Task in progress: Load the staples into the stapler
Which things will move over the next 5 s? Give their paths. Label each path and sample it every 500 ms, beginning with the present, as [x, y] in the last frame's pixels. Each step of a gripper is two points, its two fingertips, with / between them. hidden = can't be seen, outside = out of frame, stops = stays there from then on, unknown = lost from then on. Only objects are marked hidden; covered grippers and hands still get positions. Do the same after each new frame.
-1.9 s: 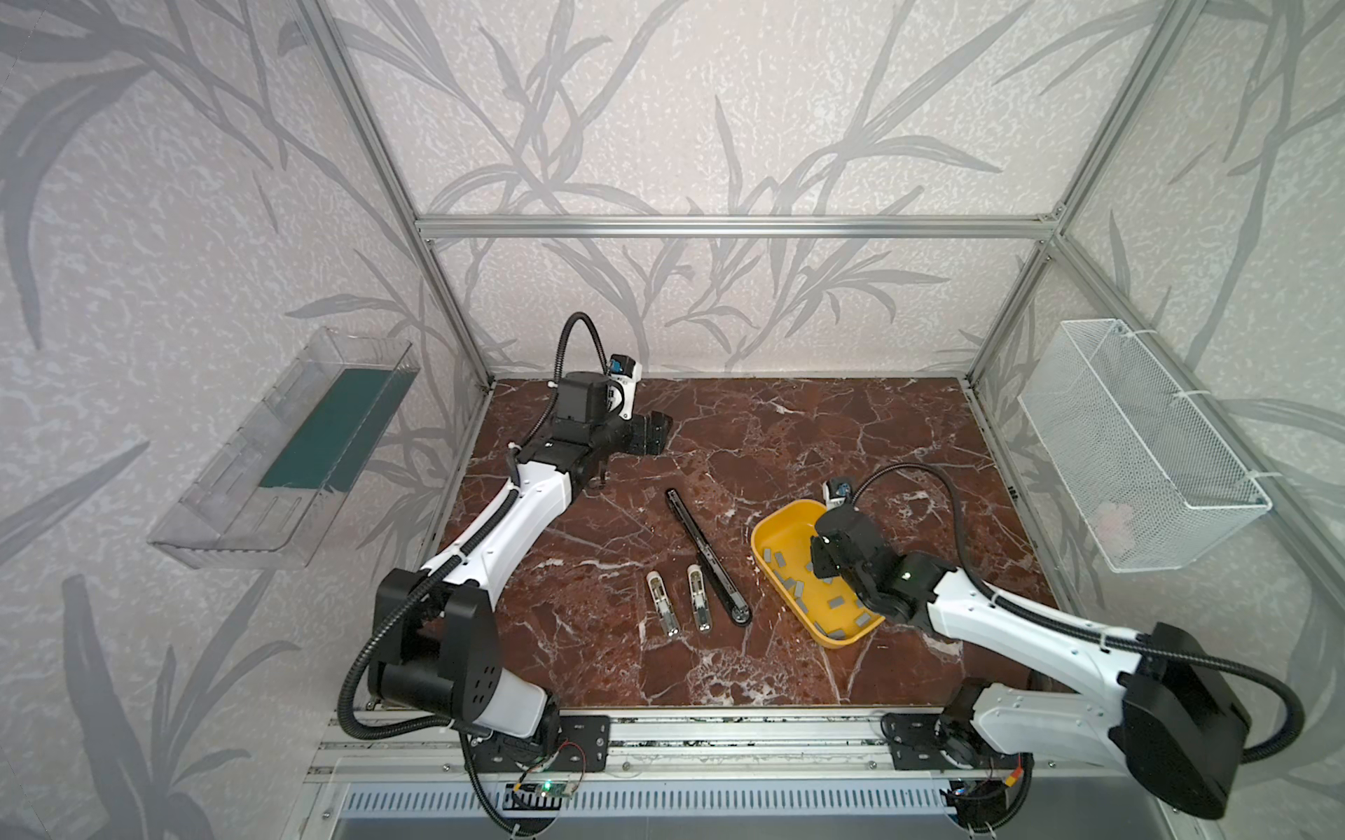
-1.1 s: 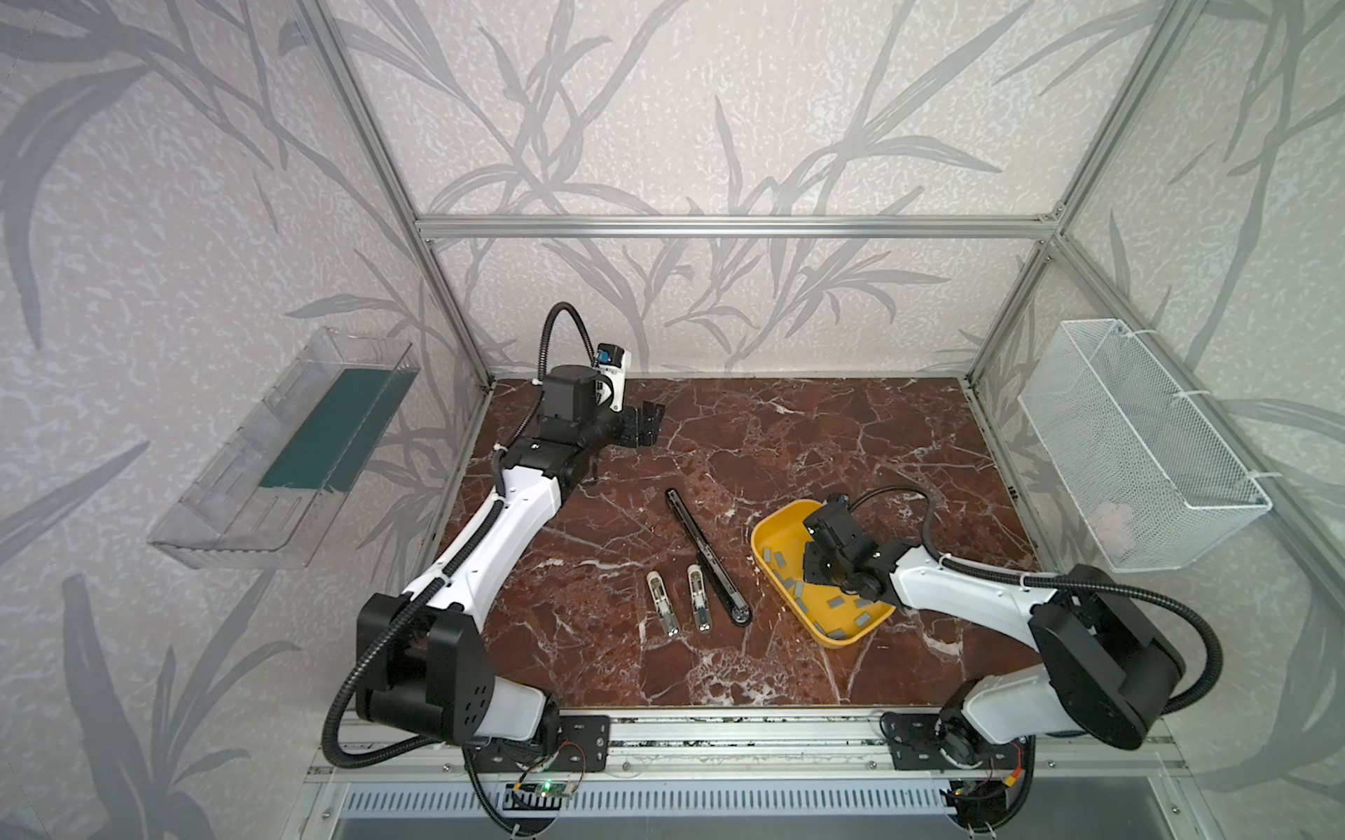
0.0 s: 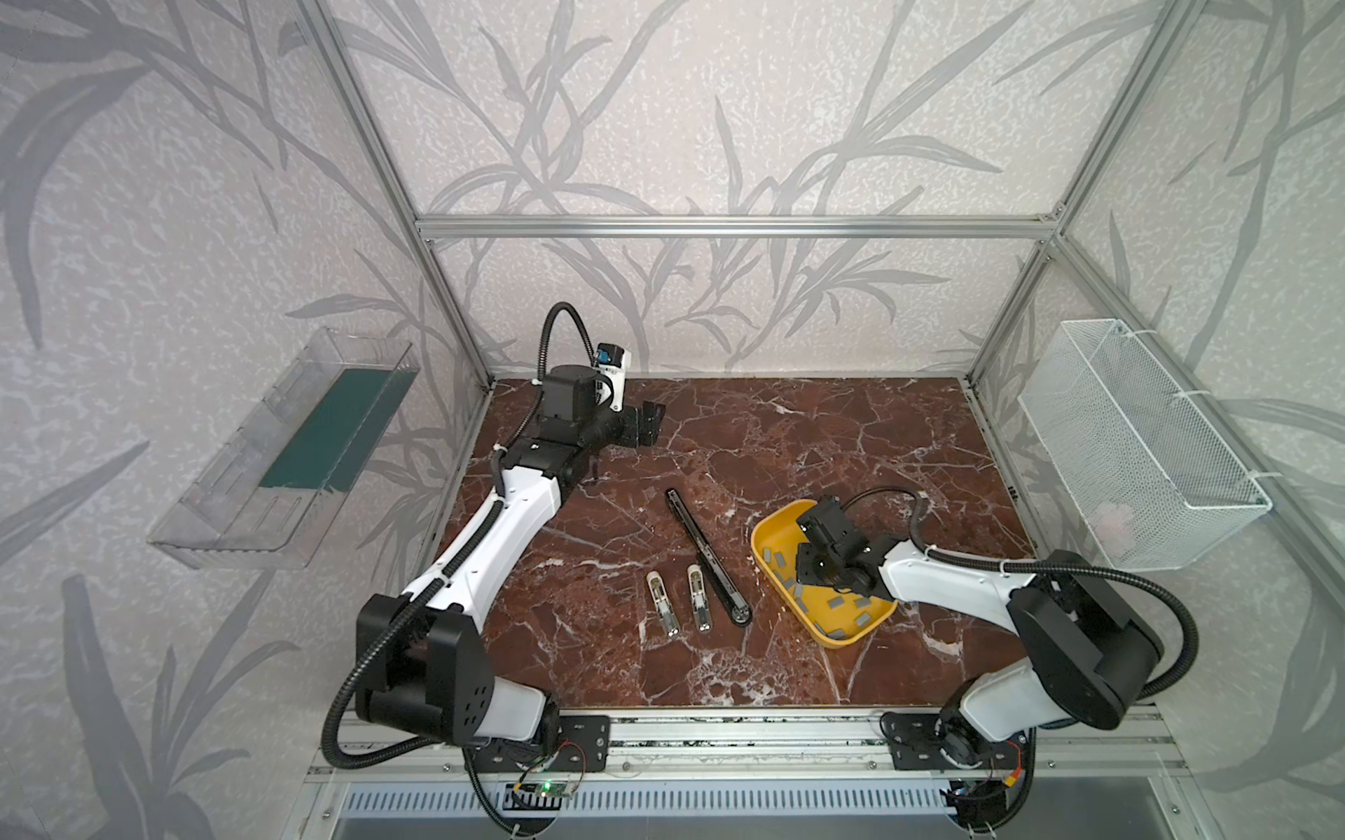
robot's left gripper: [628, 396]/[669, 407] [629, 396]/[670, 407] [630, 396]/[671, 408] [631, 397]/[671, 408] [629, 397]/[672, 407] [578, 449]/[621, 432] [556, 521]/[594, 496] stops
robot's right gripper: [800, 564]/[818, 566] [796, 559]/[810, 559] [798, 560]/[807, 560] [797, 560]/[804, 559] [802, 557]/[809, 556] [803, 544]/[809, 543] [729, 567]/[736, 563] [696, 598]/[702, 595] [695, 603]/[701, 600] stops

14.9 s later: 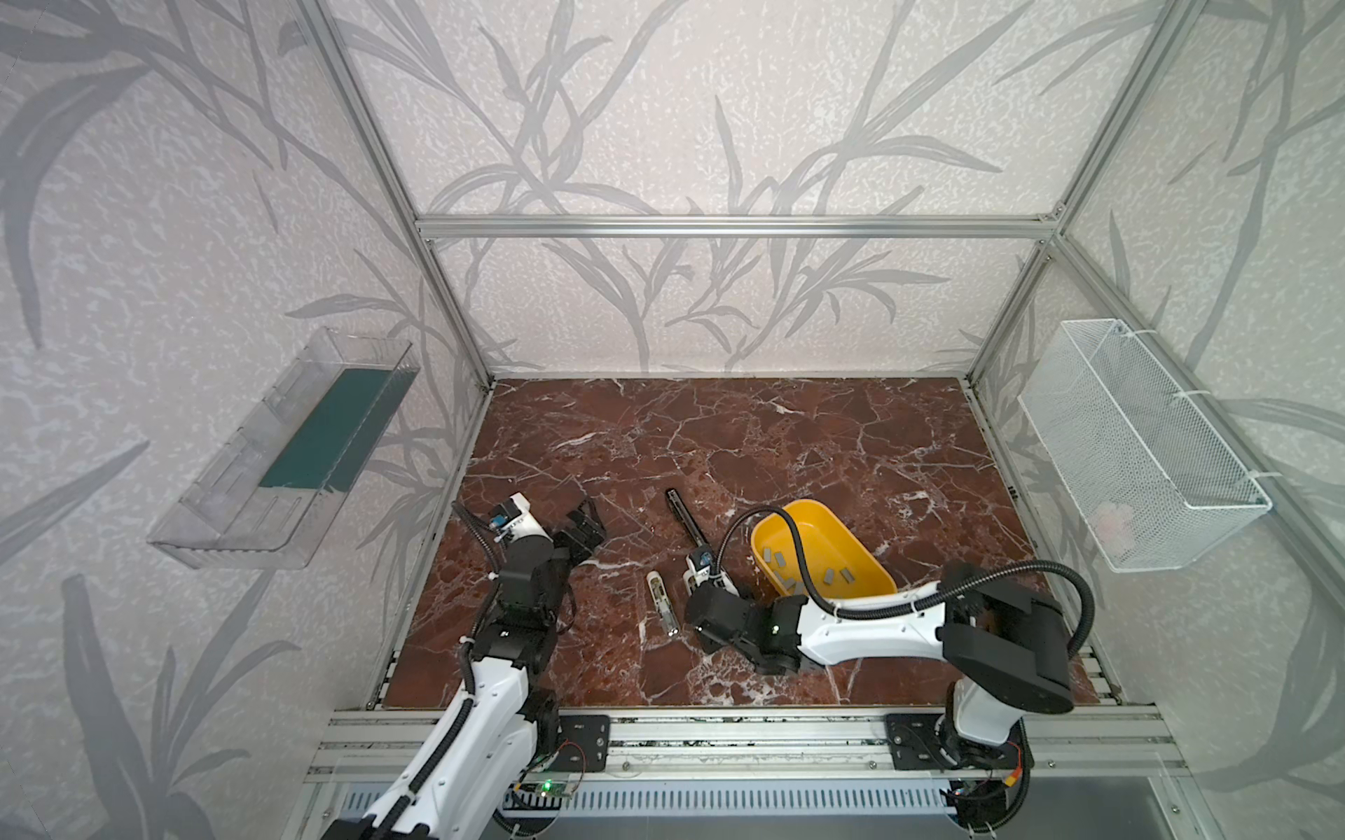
robot's right gripper: [697, 605]/[710, 598] [700, 605]/[711, 599] [706, 607]/[716, 602] [702, 598]/[712, 593] [703, 602]/[711, 598] [709, 607]/[717, 603] [747, 538]/[758, 533] [813, 540]/[824, 538] [827, 568]/[841, 568] [822, 573]/[837, 574] [818, 576]/[836, 577]

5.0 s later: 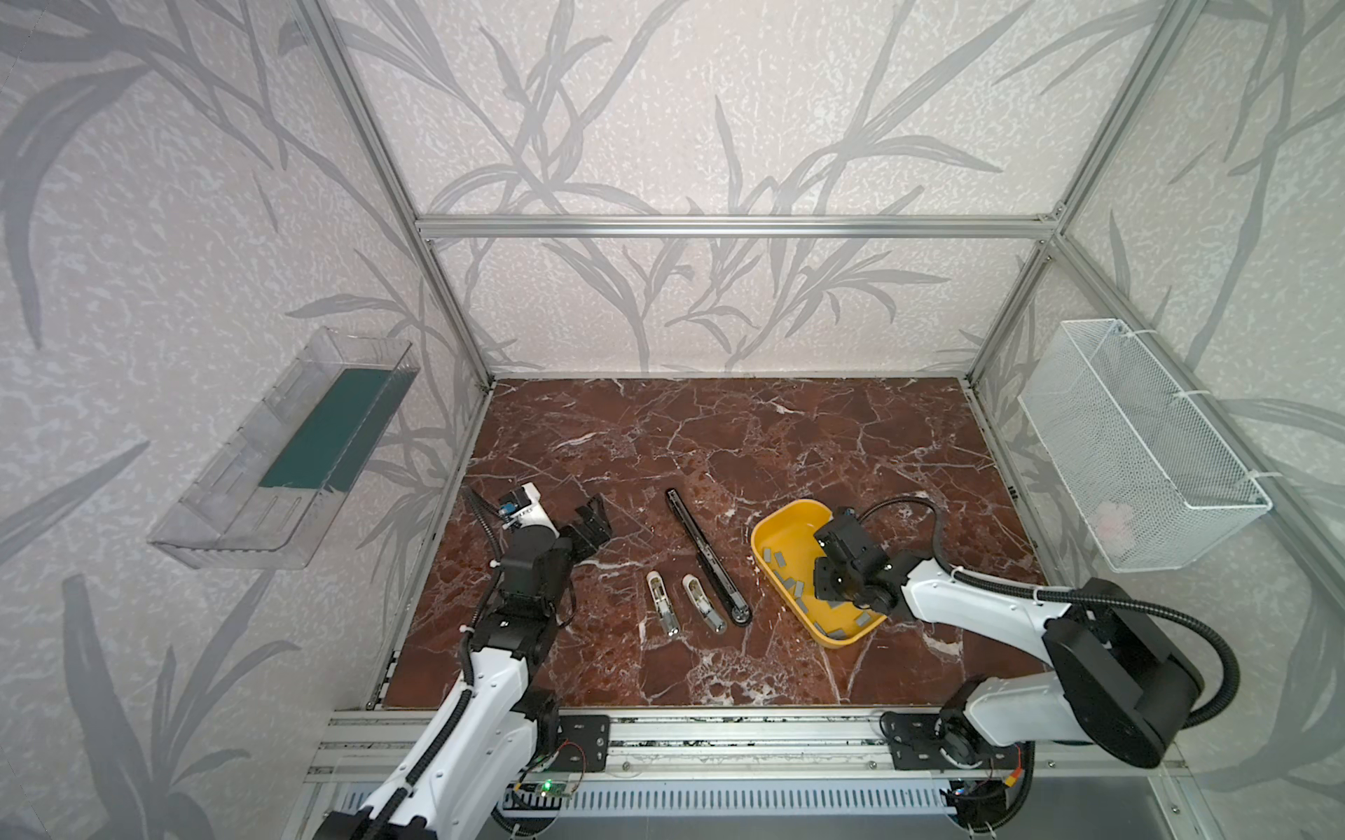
robot's left gripper: [559, 513]/[600, 495] [559, 513]/[600, 495] [559, 513]/[600, 495] [559, 513]/[600, 494] [579, 496]/[608, 470] [585, 496]/[609, 470] [584, 498]/[607, 473] [582, 497]/[607, 475] [569, 499]/[597, 485] [531, 536]/[566, 508] [540, 528]/[577, 502]
robot's right gripper: [818, 576]/[836, 577] [808, 569]/[825, 570] [813, 572]/[825, 571] [812, 569]/[819, 569] [811, 570]/[817, 569] [804, 554]/[811, 552] [805, 549]/[811, 548] [800, 548]/[807, 547] [767, 559]/[774, 556] [681, 597]/[686, 592] [667, 608]/[673, 603]

